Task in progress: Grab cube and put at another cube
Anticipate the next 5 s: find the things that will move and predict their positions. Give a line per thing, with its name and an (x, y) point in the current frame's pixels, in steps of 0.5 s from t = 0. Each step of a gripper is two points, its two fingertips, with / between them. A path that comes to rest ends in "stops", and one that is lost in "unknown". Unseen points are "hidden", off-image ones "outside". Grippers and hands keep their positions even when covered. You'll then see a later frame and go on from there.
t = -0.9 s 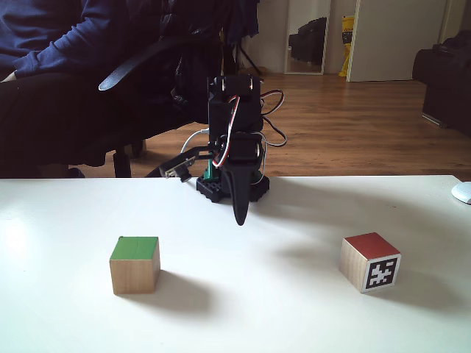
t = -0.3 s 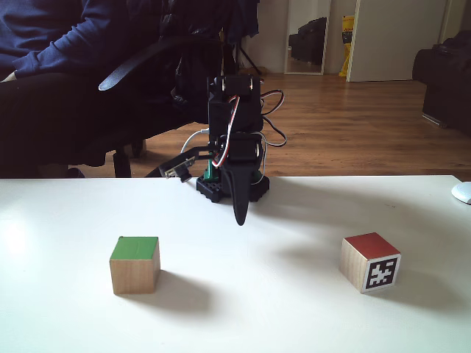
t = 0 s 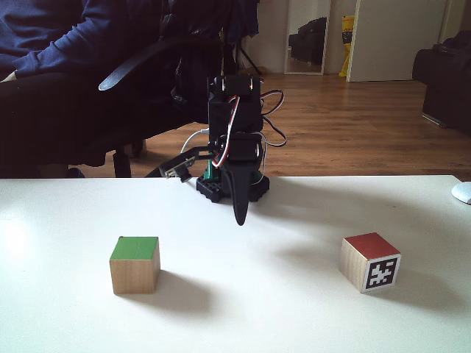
wooden cube with green top: (135, 265) (135, 265) (135, 265) (135, 265) (135, 265) (135, 265) (135, 261) (134, 257) (186, 223) (272, 167) (311, 184)
black robot gripper: (241, 224)/(240, 218) (235, 214)/(235, 209) (186, 198)/(188, 193) (170, 221)/(174, 207) (153, 244)/(160, 221) (136, 268)/(146, 235) (136, 274)/(145, 244) (135, 280)/(143, 252) (193, 245)/(190, 222) (290, 184)/(271, 166) (330, 203)/(306, 183)

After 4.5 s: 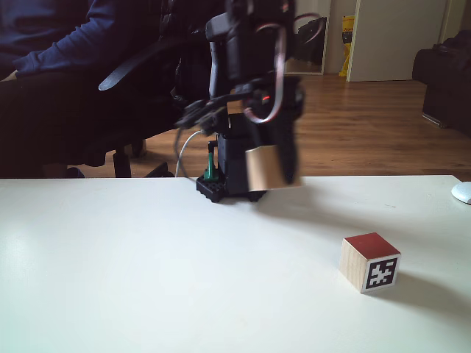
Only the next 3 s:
wooden cube with green top: (272, 167) (311, 184) (349, 201) (372, 218) (371, 224) (369, 228) (369, 228)
black robot gripper: (290, 184)/(271, 166) (330, 203)/(306, 183) (370, 222)/(340, 200) (394, 240)/(362, 215) (396, 245)/(358, 214) (405, 213)/(360, 191) (417, 160)/(366, 157)

